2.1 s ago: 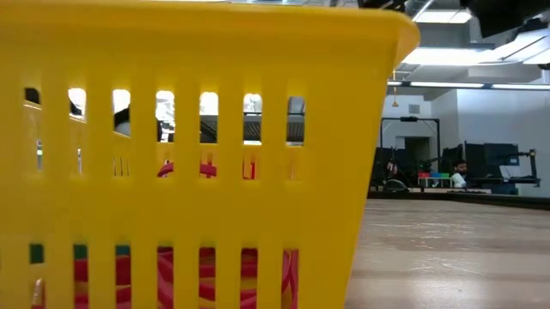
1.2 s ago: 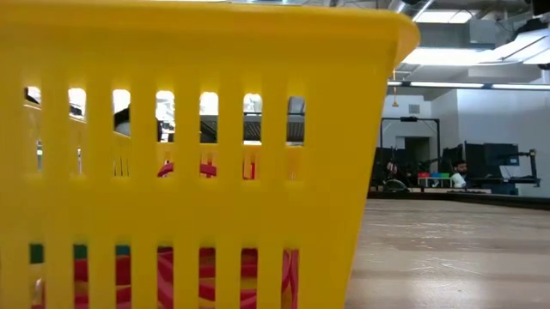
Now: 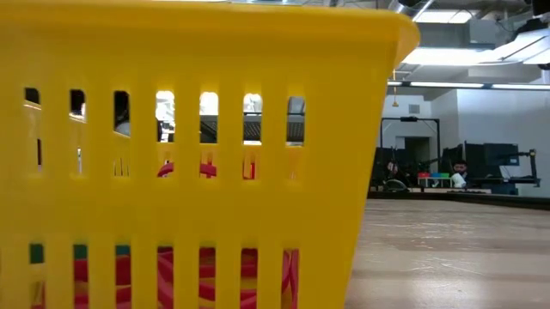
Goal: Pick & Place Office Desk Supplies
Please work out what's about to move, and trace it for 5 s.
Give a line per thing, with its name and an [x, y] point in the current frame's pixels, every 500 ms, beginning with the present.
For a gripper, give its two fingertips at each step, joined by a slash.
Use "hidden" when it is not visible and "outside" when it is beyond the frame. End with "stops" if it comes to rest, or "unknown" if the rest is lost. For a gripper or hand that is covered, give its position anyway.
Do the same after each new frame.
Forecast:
left gripper: [95, 163]/[129, 159] [120, 167]/[150, 163] [116, 165]/[146, 161] [112, 163]/[143, 159] [107, 161]/[139, 156] [103, 159]/[137, 154] [103, 159]/[137, 154] [107, 163]/[142, 159] [116, 167]/[146, 163] [125, 172]/[150, 167] [129, 163]/[150, 159]
right gripper: [142, 69]/[172, 69] [137, 73]/[168, 73] [137, 79]/[164, 79] [137, 85]/[160, 85] [137, 81]/[159, 81] [137, 72]/[159, 72] [137, 64]/[159, 64] [142, 69]/[163, 69] [146, 69]/[168, 69] [150, 64]/[172, 64] [155, 60]/[176, 60]

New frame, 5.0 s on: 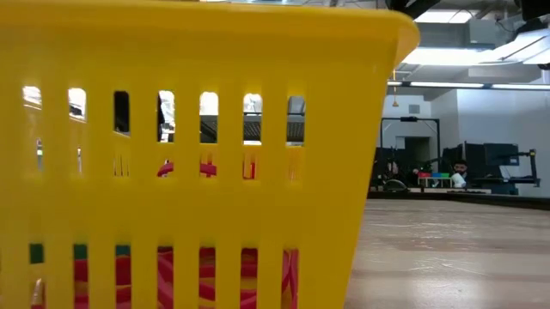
left gripper: [129, 163]/[150, 159] [159, 150]/[180, 146] [172, 142]/[193, 137] [175, 138]/[197, 134] [176, 137]/[198, 133] stops

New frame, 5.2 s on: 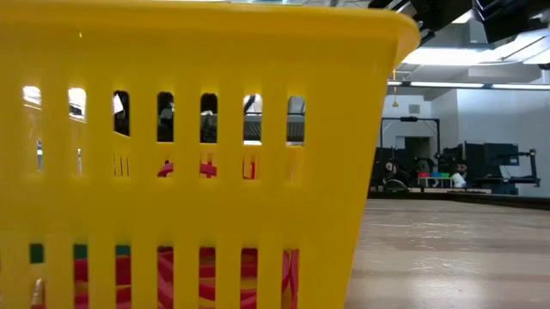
yellow and green crayon box: hidden hidden hidden [148, 103] [161, 76] [175, 67] [178, 68] [180, 68] [194, 77] [212, 90] [231, 102]
left gripper: [172, 133]/[193, 129] [136, 121]/[157, 117] outside outside outside outside outside outside outside outside outside
right gripper: [163, 64]/[185, 64] [163, 64]/[185, 64] [165, 72]/[185, 74] [167, 81]/[185, 85] [176, 65]/[193, 70] [184, 56]/[201, 61] [187, 56]/[204, 60] [189, 56]/[206, 60] [202, 62]/[220, 66] [219, 71]/[239, 75] [236, 79]/[257, 84]

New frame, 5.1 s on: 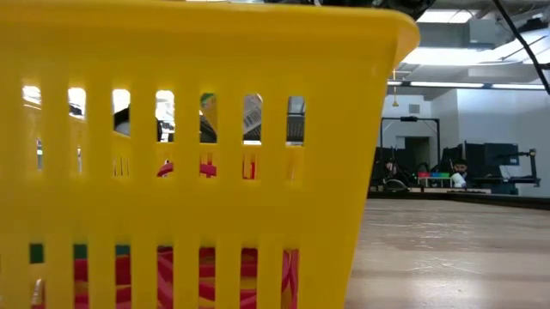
yellow and green crayon box: [235, 105] [258, 123] [272, 141] [272, 153] hidden hidden hidden hidden hidden hidden hidden
right gripper: [241, 82]/[262, 86] [262, 106]/[281, 107] [275, 127]/[292, 127] [273, 141]/[297, 141] [272, 128]/[308, 128] [274, 82]/[316, 82] [296, 71]/[335, 73] [321, 69]/[357, 73] [329, 84]/[362, 89] [333, 104]/[364, 108] [333, 123]/[364, 127]

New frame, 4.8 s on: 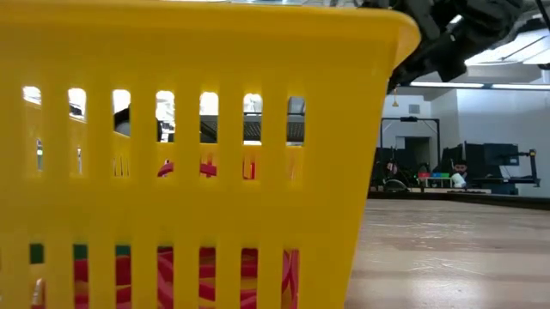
right gripper: [335, 116]/[365, 120] [331, 133]/[361, 137] [327, 154]/[357, 159] [327, 185]/[352, 189] [314, 193]/[344, 197] [262, 180]/[301, 185] [262, 172]/[301, 176] [271, 172]/[305, 176] [274, 175]/[305, 179] [272, 179]/[300, 180] [271, 180]/[294, 180]

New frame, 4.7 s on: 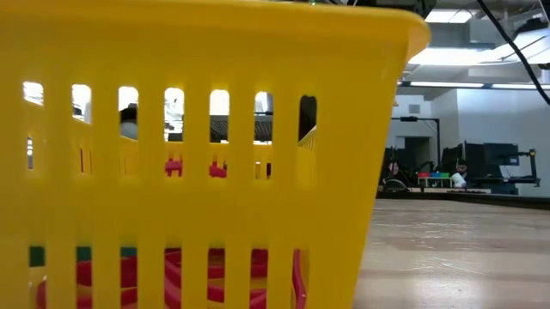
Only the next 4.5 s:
yellow slotted plastic basket: hidden hidden hidden hidden hidden hidden [288, 170] [288, 160] [288, 148] [285, 107]
right gripper: [271, 180]/[297, 180] [271, 180]/[292, 180] [271, 180]/[288, 180] [271, 180]/[284, 180] [272, 179]/[284, 179] [276, 174]/[289, 174] [282, 165]/[295, 165] [285, 152]/[298, 152] [288, 137]/[301, 137] [288, 90]/[301, 90]

